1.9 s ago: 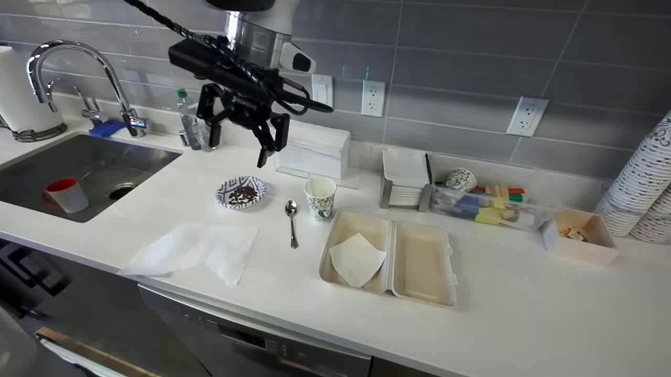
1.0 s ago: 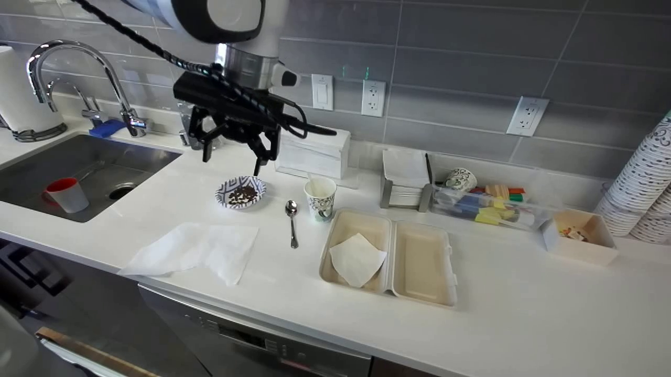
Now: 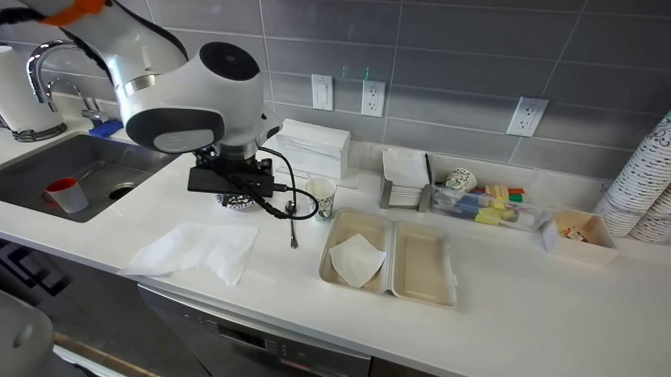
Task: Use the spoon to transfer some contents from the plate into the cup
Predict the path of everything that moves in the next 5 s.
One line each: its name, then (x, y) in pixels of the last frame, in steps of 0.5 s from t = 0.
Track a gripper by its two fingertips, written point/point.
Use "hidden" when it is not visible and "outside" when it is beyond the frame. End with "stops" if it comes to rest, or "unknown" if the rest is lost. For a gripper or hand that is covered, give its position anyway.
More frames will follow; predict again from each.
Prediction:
gripper: (256, 186)/(217, 183) (260, 193)/(223, 193) (271, 206)/(235, 206) (281, 207)/(247, 206) (286, 214)/(254, 214) (287, 213)/(255, 213) (293, 207)/(262, 208) (296, 213)/(273, 214) (297, 216)/(278, 218) (294, 219)/(284, 220) (289, 219)/(287, 220)

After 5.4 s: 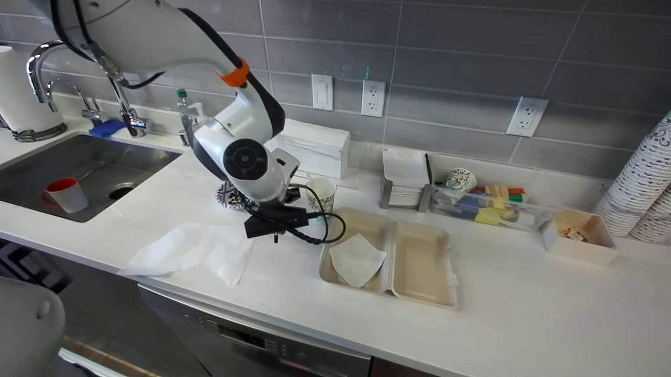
metal spoon: hidden (240, 177) (223, 160) (216, 169) (221, 172) (229, 183) (237, 189) (243, 189) stops
gripper: (280, 205)/(277, 206) (246, 180)/(244, 182) (220, 151)/(217, 153) (218, 165)/(216, 167) (222, 167)/(220, 170) (231, 183)/(229, 185) (241, 190)/(239, 192) (250, 187)/(248, 189) (255, 191)/(253, 193) (255, 192)/(253, 194) (249, 193)/(247, 195)

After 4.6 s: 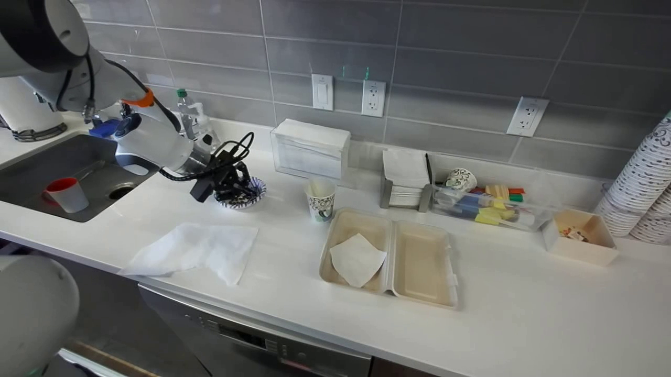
metal spoon: (246, 192) (241, 192) (235, 194) (229, 195) (225, 196) (222, 197) (223, 196) (223, 196) (224, 190) (224, 189) (220, 202)
gripper: (254, 193)/(253, 195) (247, 193)/(246, 195) (242, 194)/(240, 196) (236, 195)/(234, 197) (229, 197)/(227, 199) (227, 199)/(225, 201) (226, 201)/(224, 203) (228, 202)/(225, 203) (227, 192)/(224, 192) (234, 188)/(231, 189) (226, 202)/(223, 202)

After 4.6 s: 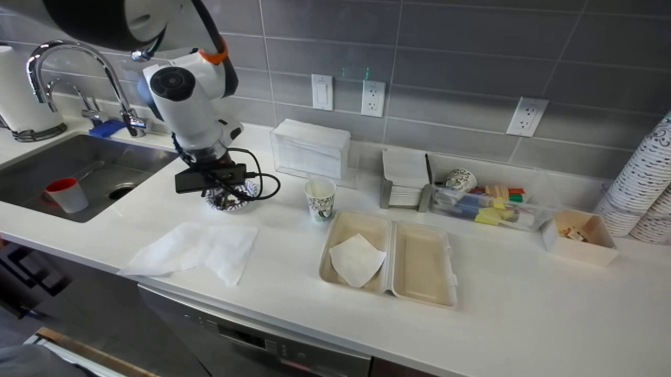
metal spoon: (223, 190) (219, 205) (215, 221) (211, 237) (207, 243) (200, 248) (192, 248) (192, 245) (194, 241) (190, 236) (191, 242)
gripper: (232, 190)/(229, 191) (226, 204)/(223, 205) (217, 220)/(214, 222) (215, 237)/(212, 239) (210, 244)/(207, 245) (207, 246)/(204, 248) (195, 252)/(191, 254) (194, 243)/(190, 245) (202, 239)/(199, 241) (196, 231)/(193, 234) (193, 237)/(190, 240)

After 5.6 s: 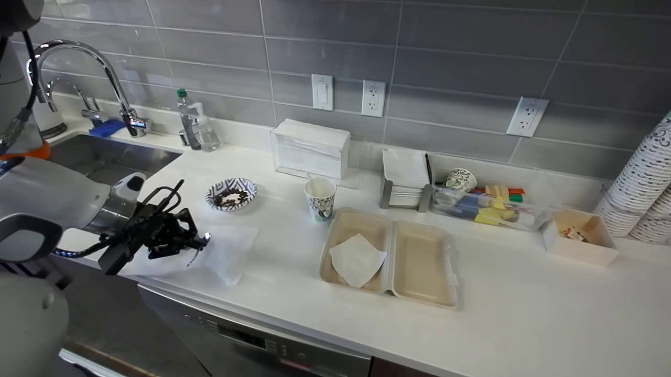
metal spoon: (200, 246) (206, 244) (207, 238) (209, 241) (214, 237) (216, 234) (223, 230) (237, 227) (245, 233) (248, 237) (252, 240)
gripper: (204, 244)/(202, 246) (208, 242)/(206, 244) (210, 235)/(208, 237) (214, 236)/(212, 239) (218, 232)/(217, 235) (214, 231)/(213, 234) (227, 226)/(225, 229) (238, 225)/(236, 227) (244, 233)/(241, 235) (244, 233)/(241, 235) (254, 239)/(251, 240)

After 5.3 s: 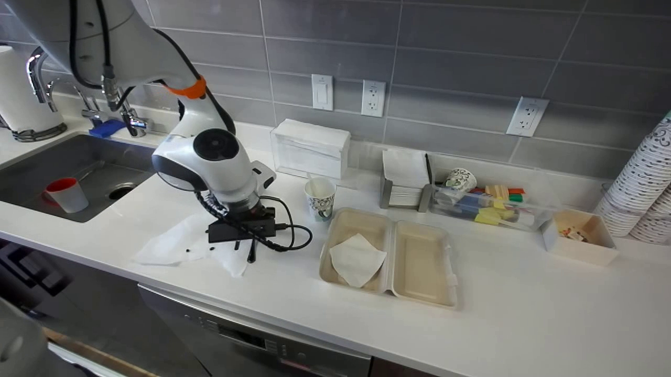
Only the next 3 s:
metal spoon: (254, 242) (264, 224) (271, 215) (273, 217) stops
gripper: (257, 230)/(254, 230) (270, 208)/(267, 208) (276, 204)/(274, 204) (278, 210)/(276, 210) (286, 209)/(273, 210) (292, 222)/(263, 227) (287, 247)/(253, 253)

